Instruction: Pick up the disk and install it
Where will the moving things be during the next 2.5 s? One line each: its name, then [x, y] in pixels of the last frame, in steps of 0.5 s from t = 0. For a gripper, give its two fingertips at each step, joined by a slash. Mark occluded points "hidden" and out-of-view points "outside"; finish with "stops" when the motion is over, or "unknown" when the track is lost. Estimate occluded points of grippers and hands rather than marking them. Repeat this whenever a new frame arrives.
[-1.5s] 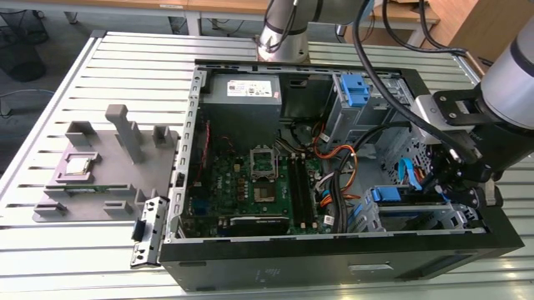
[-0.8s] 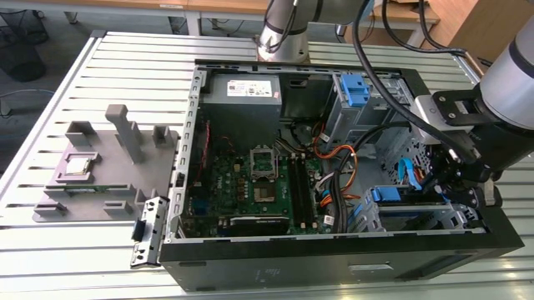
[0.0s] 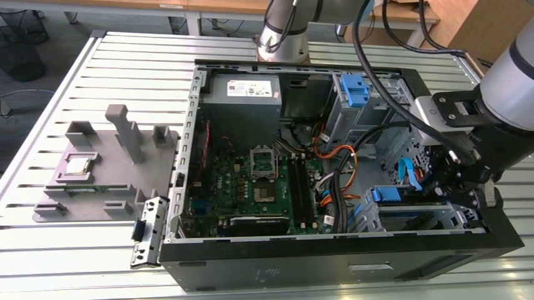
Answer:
gripper: [426, 184]/[430, 193] [432, 179]/[436, 188] [436, 175]/[439, 184] [436, 175]/[440, 184] [431, 176]/[434, 185] [427, 176]/[430, 185]

